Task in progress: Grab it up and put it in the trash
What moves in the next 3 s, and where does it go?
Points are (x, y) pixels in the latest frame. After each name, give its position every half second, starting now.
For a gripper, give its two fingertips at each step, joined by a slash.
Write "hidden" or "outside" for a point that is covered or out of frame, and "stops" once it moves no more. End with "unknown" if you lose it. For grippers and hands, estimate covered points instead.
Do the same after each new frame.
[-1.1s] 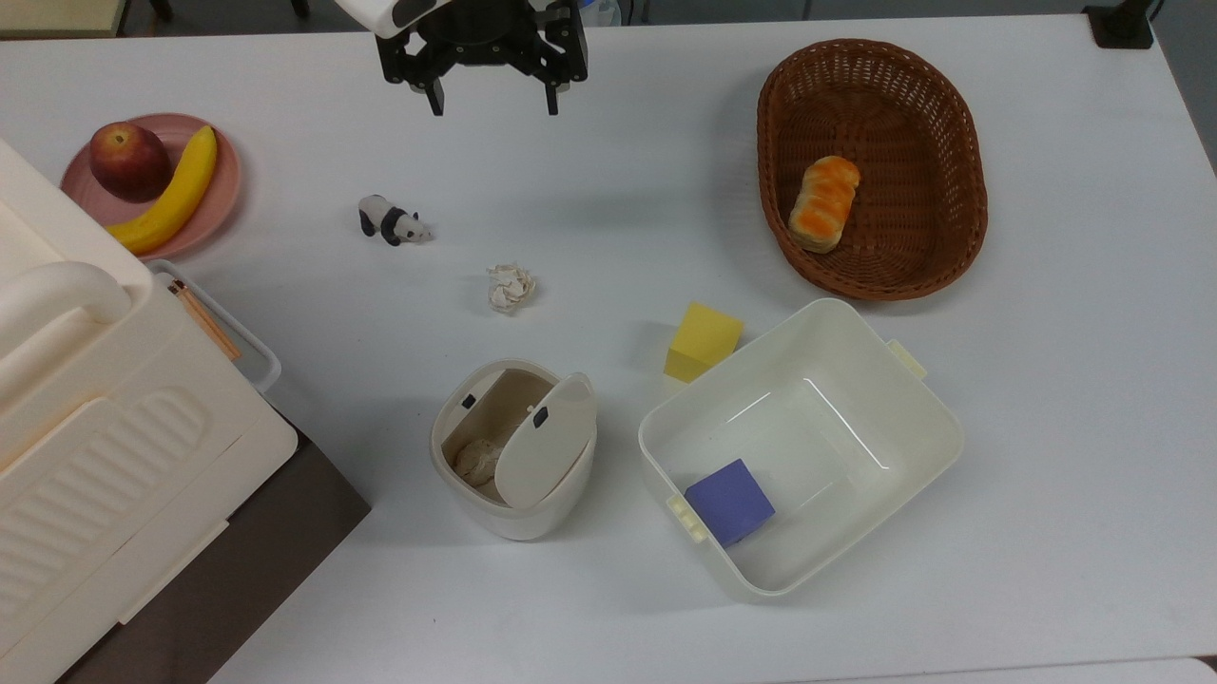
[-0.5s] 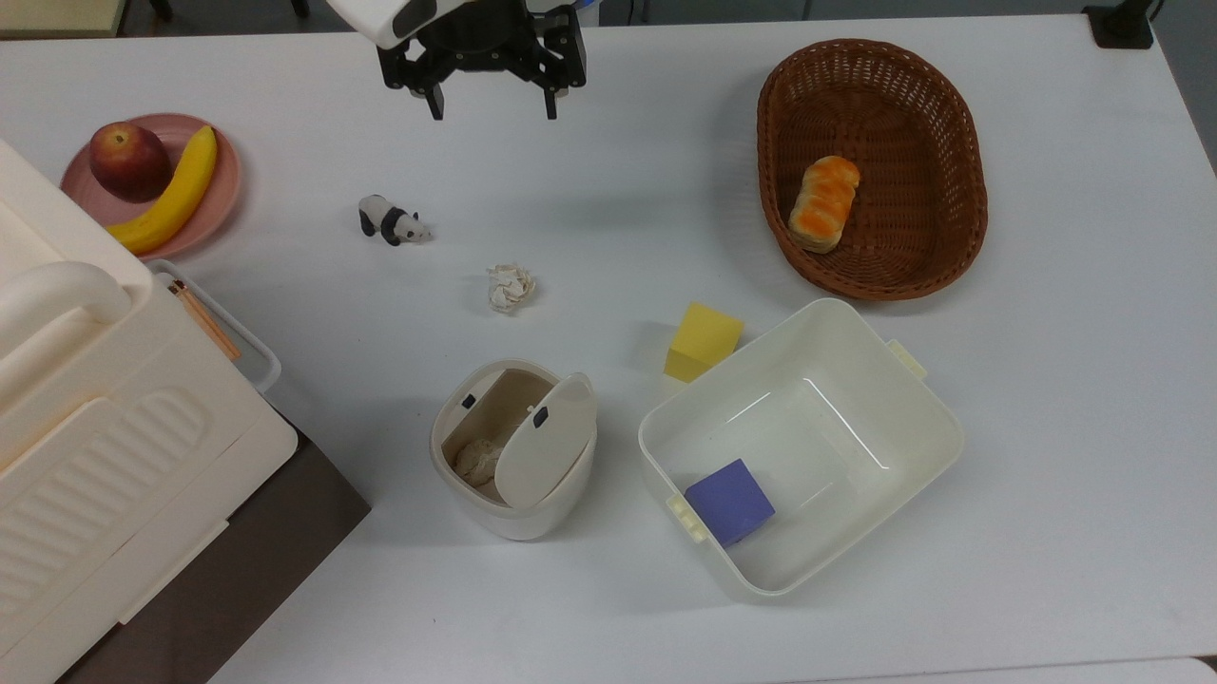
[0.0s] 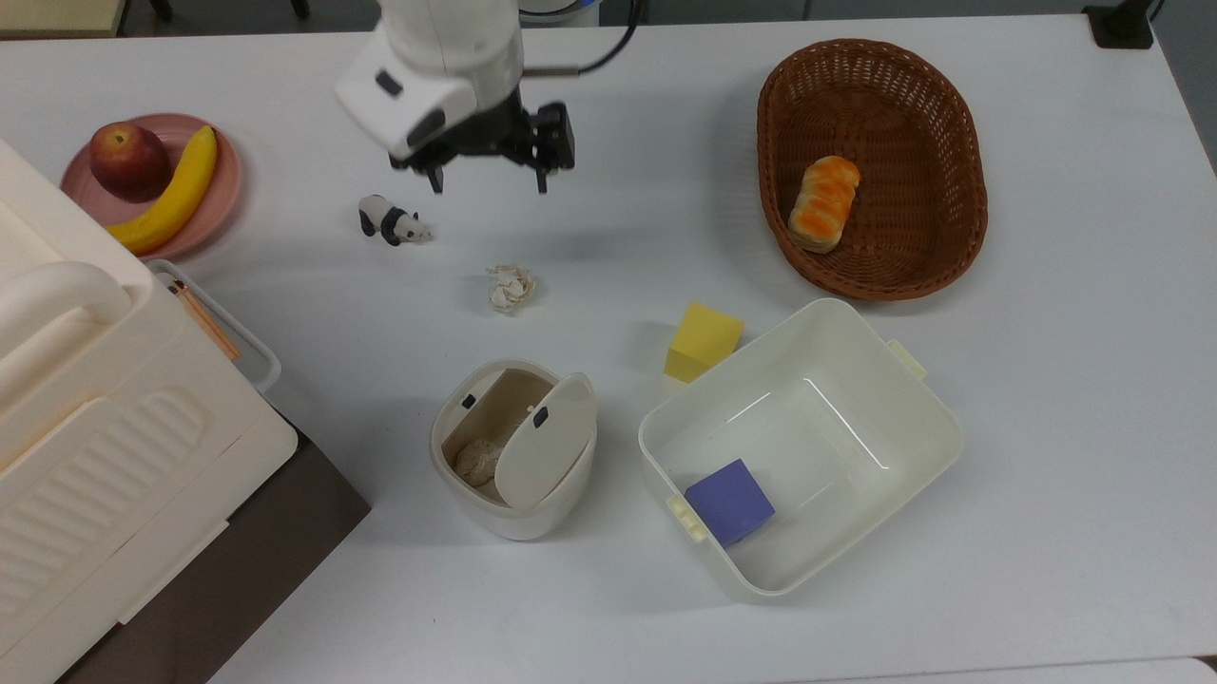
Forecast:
crumpled white paper ball: (512, 289) (512, 289) (512, 289) (512, 299) (486, 335) (466, 402) (482, 461)
gripper: (444, 181)/(539, 181) (447, 251)/(535, 249) (470, 291)/(544, 285) (502, 303)/(520, 301) (485, 326)/(500, 326) (445, 405)/(512, 409) (439, 334)/(539, 347)

